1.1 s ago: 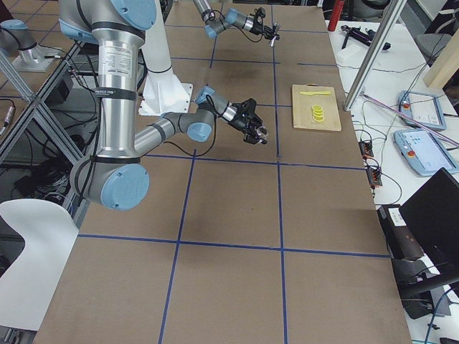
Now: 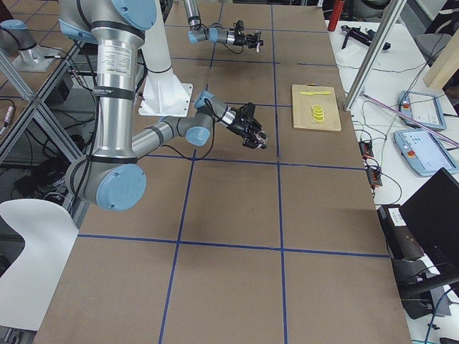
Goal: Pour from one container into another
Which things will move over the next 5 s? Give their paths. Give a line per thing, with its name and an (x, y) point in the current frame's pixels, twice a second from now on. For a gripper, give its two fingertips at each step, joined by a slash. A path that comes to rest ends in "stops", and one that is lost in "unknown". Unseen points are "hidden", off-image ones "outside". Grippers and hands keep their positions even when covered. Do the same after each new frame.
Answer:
metal jigger: (257, 42) (256, 44) (254, 46) (253, 48) stops
small clear glass cup: (261, 138) (259, 138) (258, 138) (257, 139) (257, 139) (257, 140) (255, 142) (253, 144) (252, 146) (251, 149) (248, 153)
robot's left gripper: (263, 43)/(263, 45) (260, 47)/(260, 49) (259, 49)/(259, 50) (258, 50)/(258, 51) (257, 51)/(257, 52) (257, 50)/(257, 53) (255, 50)/(255, 57) (252, 48)/(251, 57) (249, 48)/(247, 56) (243, 46)/(240, 54) (240, 47)/(237, 54)
robot's right gripper: (267, 139)/(266, 148) (264, 139)/(263, 148) (263, 139)/(262, 148) (263, 139)/(262, 148) (263, 139)/(261, 148) (263, 140)/(261, 149) (260, 142)/(259, 151) (259, 143)/(257, 151) (258, 147)/(256, 155) (258, 149)/(256, 157) (256, 152)/(254, 160)

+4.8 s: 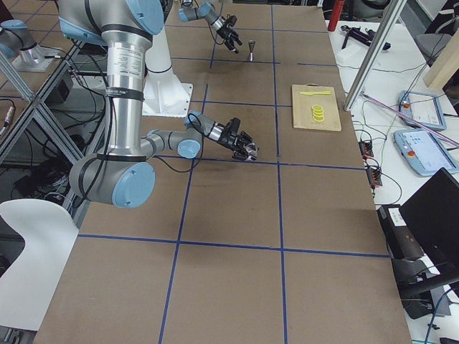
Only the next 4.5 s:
small clear glass cup: (251, 150) (246, 156) (240, 162) stops
robot's left gripper: (241, 46)/(238, 54) (239, 46)/(235, 52) (241, 41)/(236, 47) (241, 40)/(236, 47) (241, 40)/(236, 47) (242, 39)/(238, 45) (243, 35)/(238, 41) (255, 7)/(247, 13) outside outside
robot's right gripper: (258, 151)/(256, 159) (252, 154)/(250, 163) (246, 161)/(245, 169) (247, 157)/(245, 169) stops

